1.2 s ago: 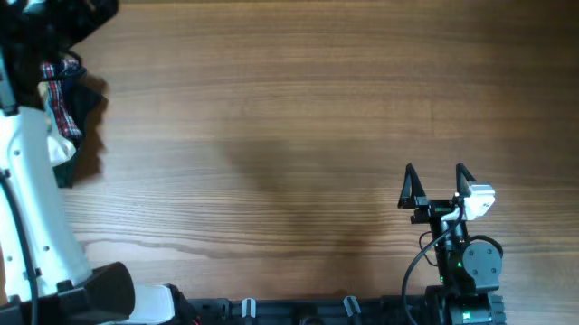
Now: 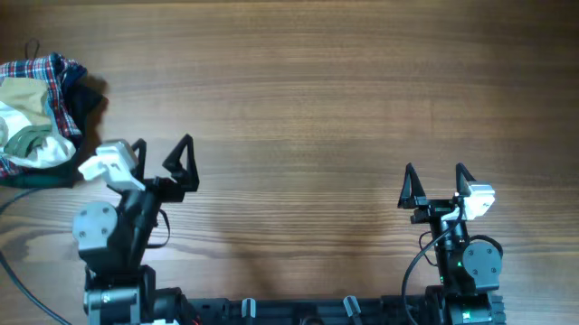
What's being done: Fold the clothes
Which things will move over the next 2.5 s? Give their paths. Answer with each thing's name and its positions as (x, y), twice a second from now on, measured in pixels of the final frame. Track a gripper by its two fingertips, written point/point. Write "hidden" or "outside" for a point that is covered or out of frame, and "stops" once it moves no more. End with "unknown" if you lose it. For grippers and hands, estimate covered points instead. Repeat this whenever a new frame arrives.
robot's left gripper: (143, 140)/(185, 135) (152, 164)/(193, 161) (144, 168)/(186, 165) (153, 171)/(200, 174) stops

